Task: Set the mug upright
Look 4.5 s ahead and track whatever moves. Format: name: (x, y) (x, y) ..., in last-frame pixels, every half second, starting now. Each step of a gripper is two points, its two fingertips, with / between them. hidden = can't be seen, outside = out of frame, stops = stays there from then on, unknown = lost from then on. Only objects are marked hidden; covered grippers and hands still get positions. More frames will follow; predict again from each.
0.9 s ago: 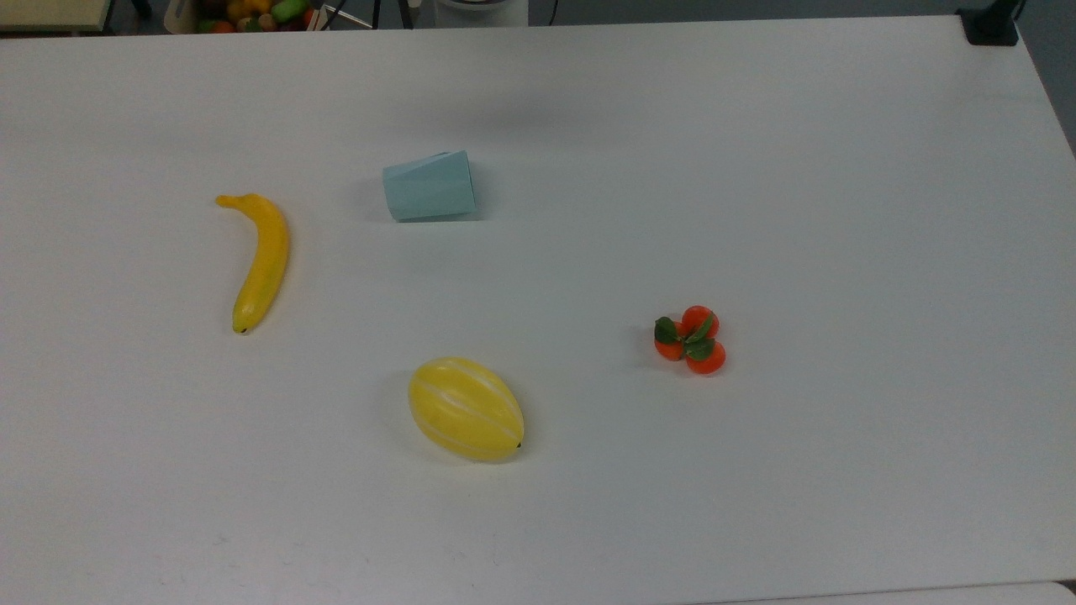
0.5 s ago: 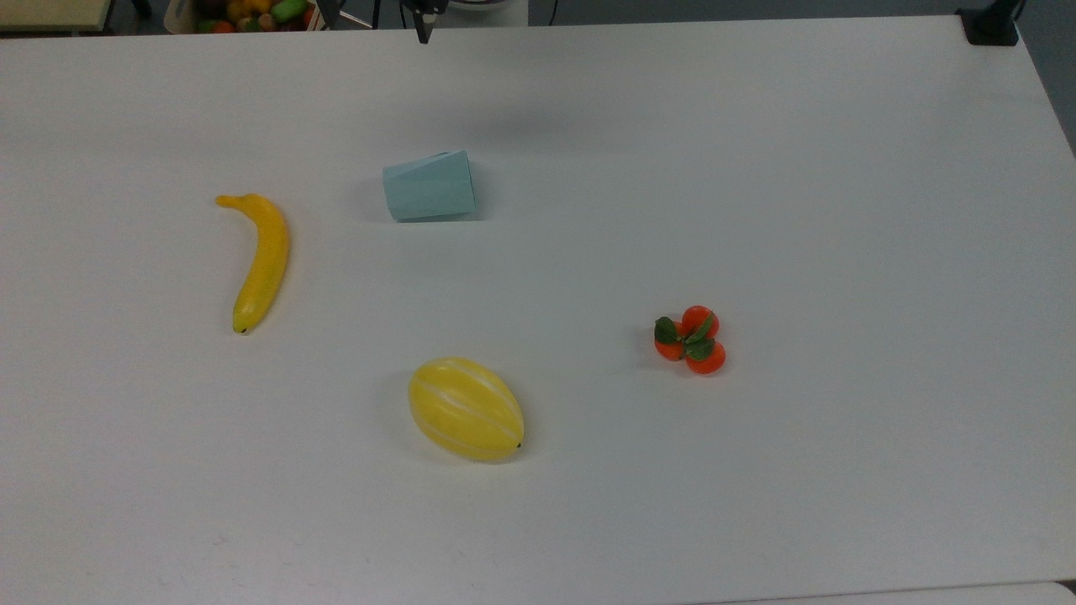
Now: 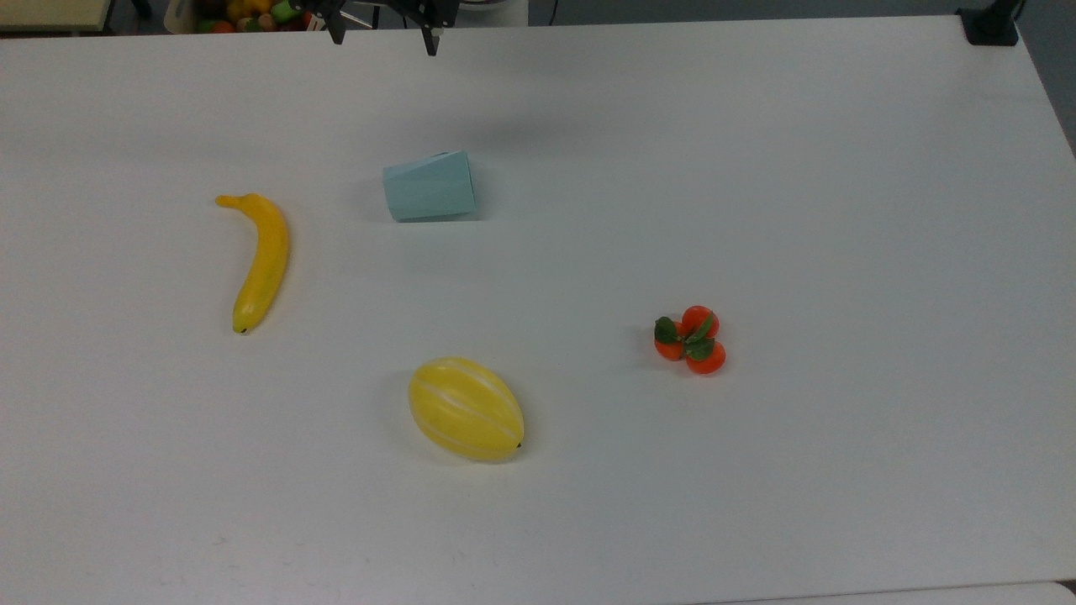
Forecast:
teal faceted mug: (430, 187) (430, 187) (430, 187) (430, 187) (430, 187) (429, 188) (439, 187) (451, 212) (483, 219) (486, 220)
gripper: (347, 39)/(431, 49) (391, 75)/(475, 84) (388, 125)/(465, 142) (414, 153)/(485, 166) (413, 159)/(478, 169) (417, 170)/(449, 175) (422, 167)/(425, 168) (412, 193)/(415, 194) (445, 193)/(470, 200) (414, 170)/(489, 188)

